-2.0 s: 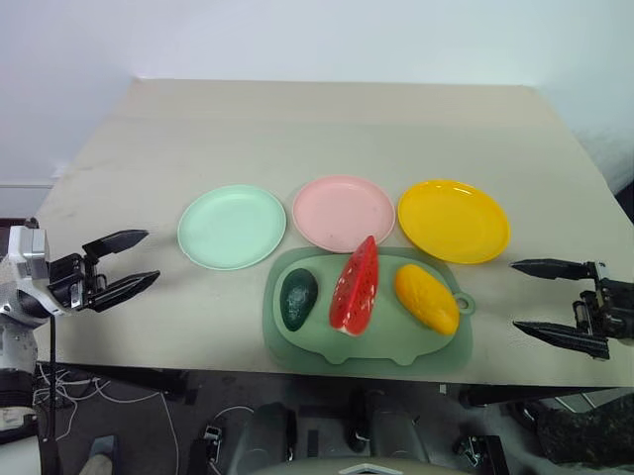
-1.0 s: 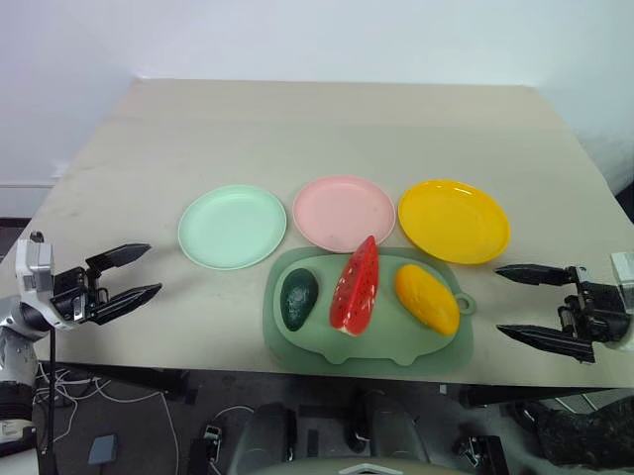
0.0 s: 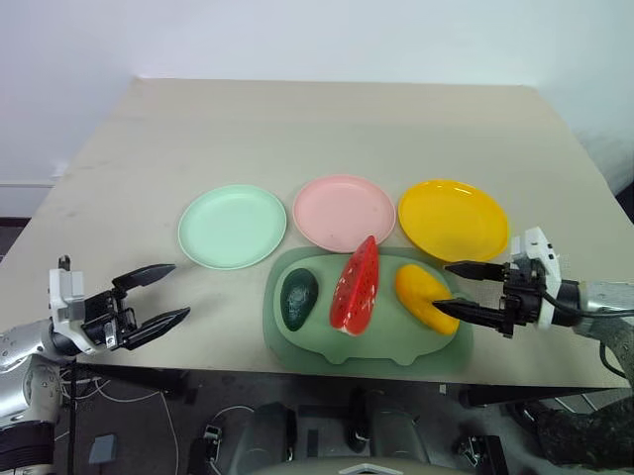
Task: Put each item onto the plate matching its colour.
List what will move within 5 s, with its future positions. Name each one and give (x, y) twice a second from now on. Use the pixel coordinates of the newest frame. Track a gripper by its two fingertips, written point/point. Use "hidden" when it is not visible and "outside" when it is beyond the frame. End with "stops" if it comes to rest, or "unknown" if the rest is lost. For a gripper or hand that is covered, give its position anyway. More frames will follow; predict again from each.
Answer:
yellow mango: (427, 299) (427, 297) (430, 288) (449, 211) (456, 210) (453, 213) (450, 213) (447, 213) hidden hidden hidden
left gripper: (176, 266)/(191, 309) (190, 265)/(205, 308) (194, 263)/(211, 305) (195, 256)/(212, 296) (195, 254)/(213, 293) (194, 255)/(211, 295) (192, 256)/(205, 300) (189, 257)/(199, 306) (195, 260)/(208, 307) (201, 265)/(215, 311) (204, 265)/(219, 311)
right gripper: (443, 267)/(432, 303) (429, 279)/(417, 314) (430, 276)/(413, 307) (452, 205)/(427, 229) (457, 204)/(435, 221) (449, 204)/(434, 228) (431, 207)/(431, 245) (412, 211)/(429, 262) (357, 237)/(395, 277) (331, 284)/(376, 311) (321, 289)/(363, 315)

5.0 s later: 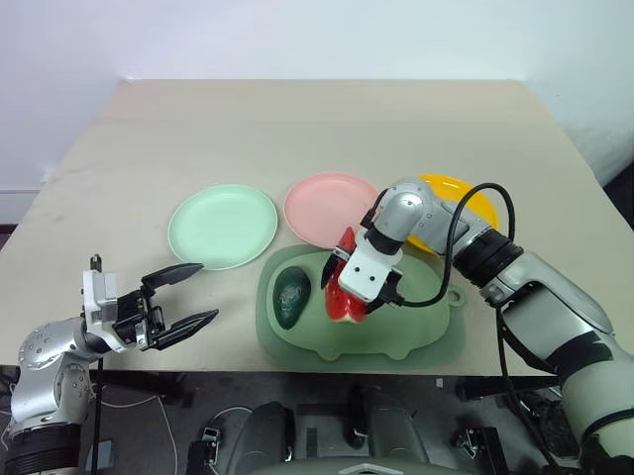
yellow mango: hidden hidden hidden (442, 211) (448, 212) (446, 211) (451, 212) stops
red watermelon slice: (347, 278) (350, 279) (348, 239) (350, 213) (354, 212) (352, 210) (357, 210) stops
dark green avocado: (291, 296) (291, 296) (291, 296) (290, 297) (293, 297) (291, 296) (295, 295) (298, 294) (298, 294) (299, 293) (292, 261)
left gripper: (204, 265)/(219, 311) (207, 263)/(222, 308) (208, 261)/(223, 306) (209, 262)/(223, 307) (220, 254)/(232, 299) (232, 240)/(242, 286) (259, 244)/(273, 286) (291, 236)/(319, 267) (308, 253)/(339, 285) (294, 267)/(325, 297) (286, 238)/(318, 259)
right gripper: (321, 289)/(363, 315) (326, 291)/(363, 315) (326, 235)/(347, 269) (328, 196)/(339, 237) (334, 160)/(343, 208) (434, 227)/(442, 279) (445, 263)/(455, 318) (433, 274)/(444, 330) (430, 275)/(439, 330) (430, 273)/(436, 326) (428, 269)/(433, 321)

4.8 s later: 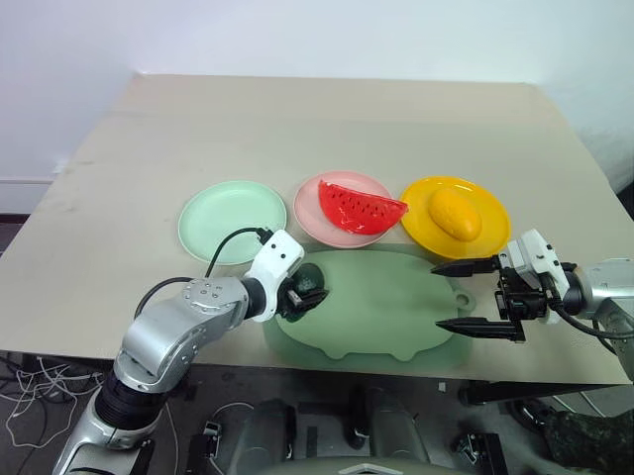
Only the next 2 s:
dark green avocado: (303, 291) (276, 216) (226, 204) (222, 214) (219, 224)
left gripper: (298, 266)/(329, 292) (267, 195)/(301, 210) (217, 186)/(250, 196) (205, 176)/(240, 192) (192, 166)/(231, 189)
right gripper: (430, 271)/(435, 324) (425, 266)/(430, 318) stops

